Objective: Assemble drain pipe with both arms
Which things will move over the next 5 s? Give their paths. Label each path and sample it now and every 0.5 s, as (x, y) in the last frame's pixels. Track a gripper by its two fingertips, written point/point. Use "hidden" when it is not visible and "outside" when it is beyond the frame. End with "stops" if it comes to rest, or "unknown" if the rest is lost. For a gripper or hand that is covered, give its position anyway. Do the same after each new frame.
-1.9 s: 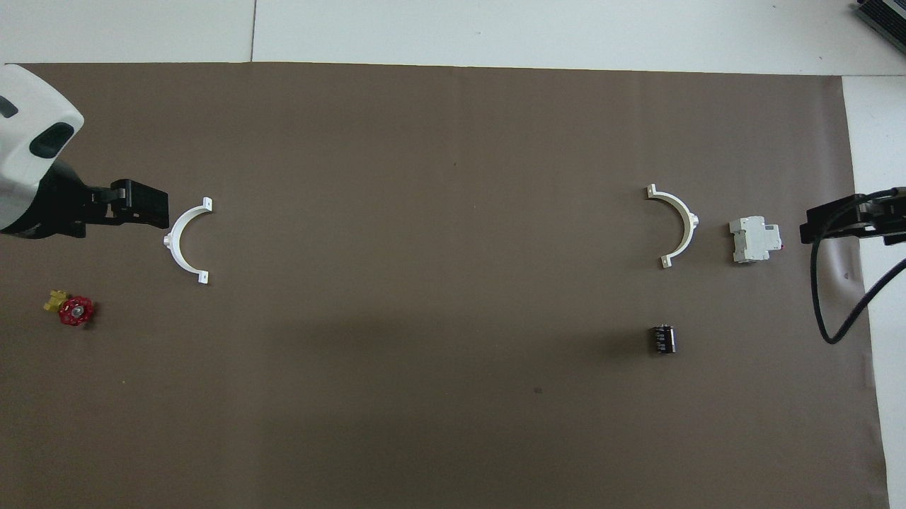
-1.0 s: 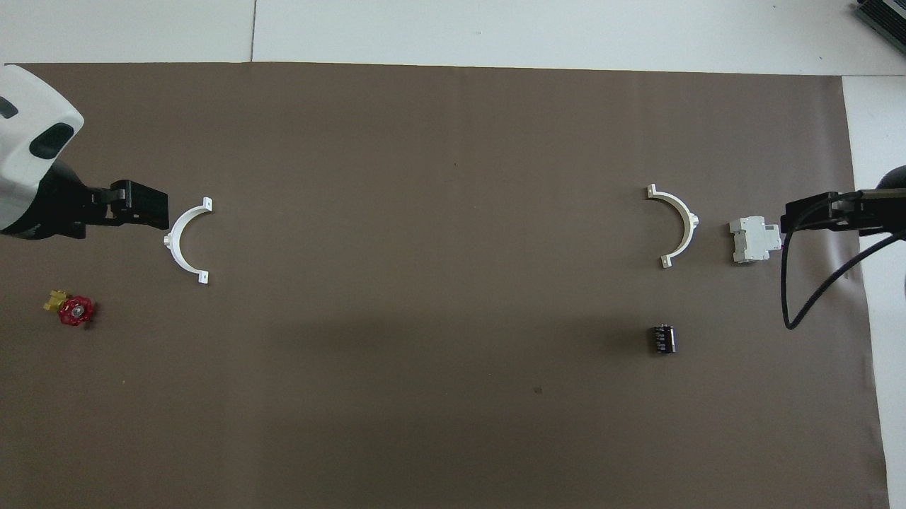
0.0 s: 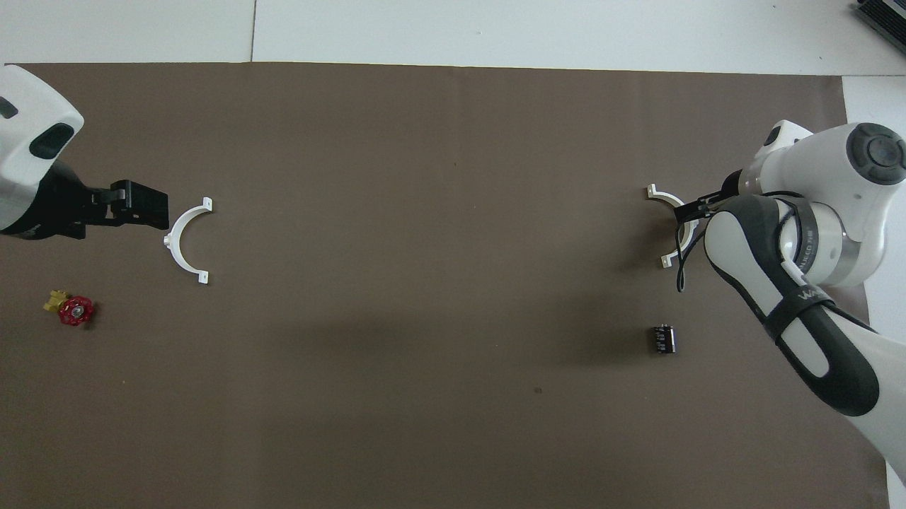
white half-ring pipe clamp: (674, 226) (674, 226) (674, 226) (674, 229) (649, 210) (560, 225) (484, 243) (469, 254) stops
robot's right gripper: (727, 200)/(680, 215) (715, 208)/(674, 225) (702, 213)/(680, 222) (692, 209)/(682, 213) (627, 205)/(616, 207) (541, 230)/(530, 230) (504, 242)/(493, 243) (490, 253)/(479, 254) (491, 256)/(471, 258) (542, 235)/(490, 234) (686, 211)/(627, 203)

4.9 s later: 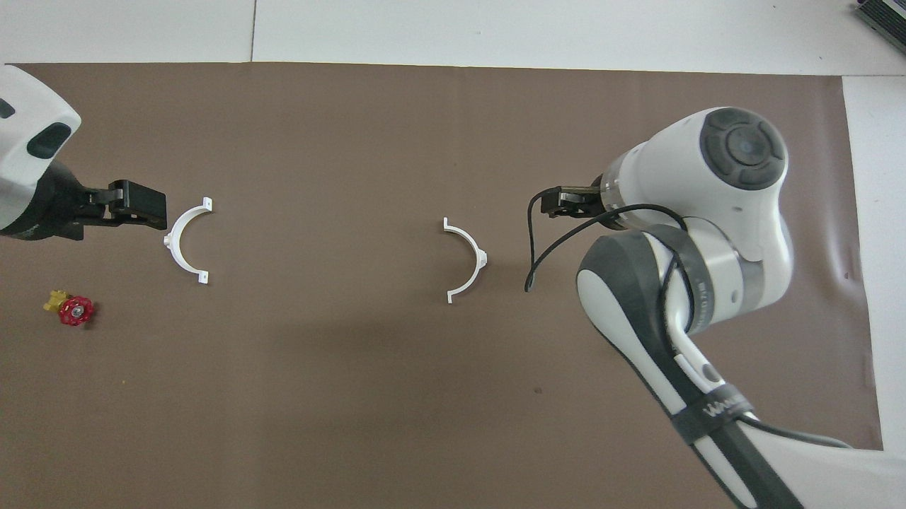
white half-ring pipe clamp: (188, 240) (188, 240) (188, 240) (188, 240) (188, 240) (188, 240) (206, 243) (280, 233) (369, 234) hidden hidden
robot's left gripper: (157, 222)/(80, 233) (154, 229)/(91, 246) (201, 233)/(150, 252) (194, 242)/(148, 265) (204, 248)/(163, 268) (199, 253)/(180, 262) (199, 254)/(196, 256) (303, 245)/(300, 248) (383, 250)/(381, 253) (403, 264)/(401, 267) (417, 275)/(414, 278)
robot's right gripper: (660, 211)/(602, 204) (788, 243)/(721, 237) (881, 264)/(810, 260) outside/(841, 246) (893, 242)/(812, 239) (877, 240)/(797, 237) stops

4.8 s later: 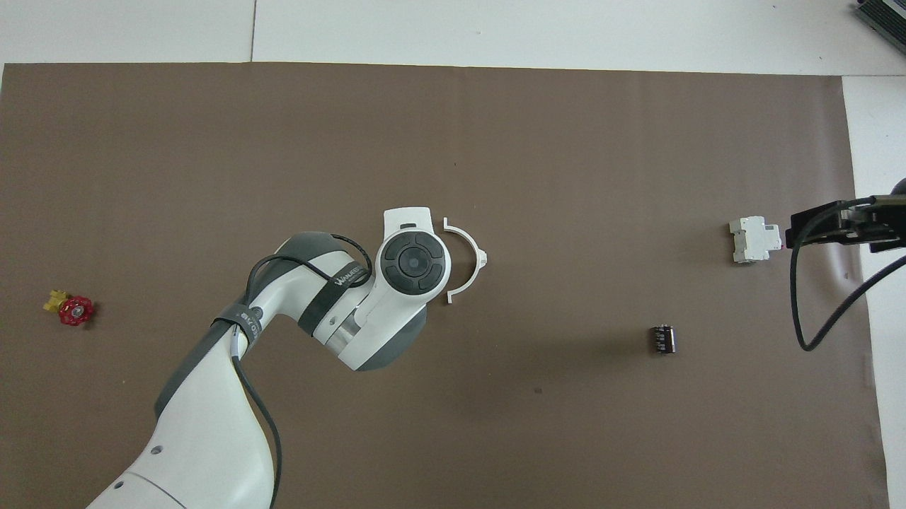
robot's left gripper: (411, 271)/(408, 274) (420, 277)/(417, 279) (424, 274)/(421, 276) (428, 278)/(425, 281) (428, 280)/(425, 283) (428, 279)/(424, 284) (438, 264)/(408, 299) (334, 228)/(283, 262) (70, 239)/outside (83, 251)/(1, 261) (96, 247)/(16, 256)

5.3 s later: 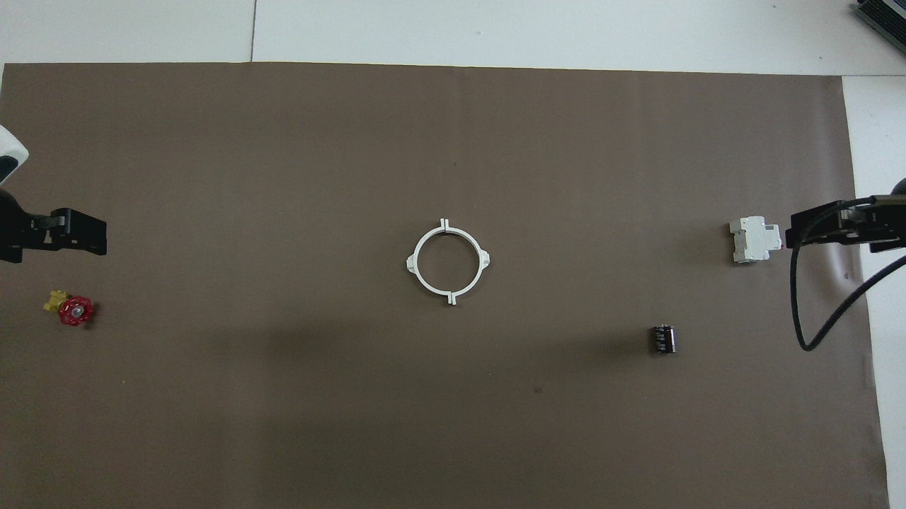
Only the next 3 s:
robot's left gripper: (84, 239)/outside (105, 248)/(24, 250) (113, 245)/(32, 250) (111, 245)/(30, 250) (108, 243)/(27, 248) (106, 240)/(24, 245) (101, 237)/(18, 244)

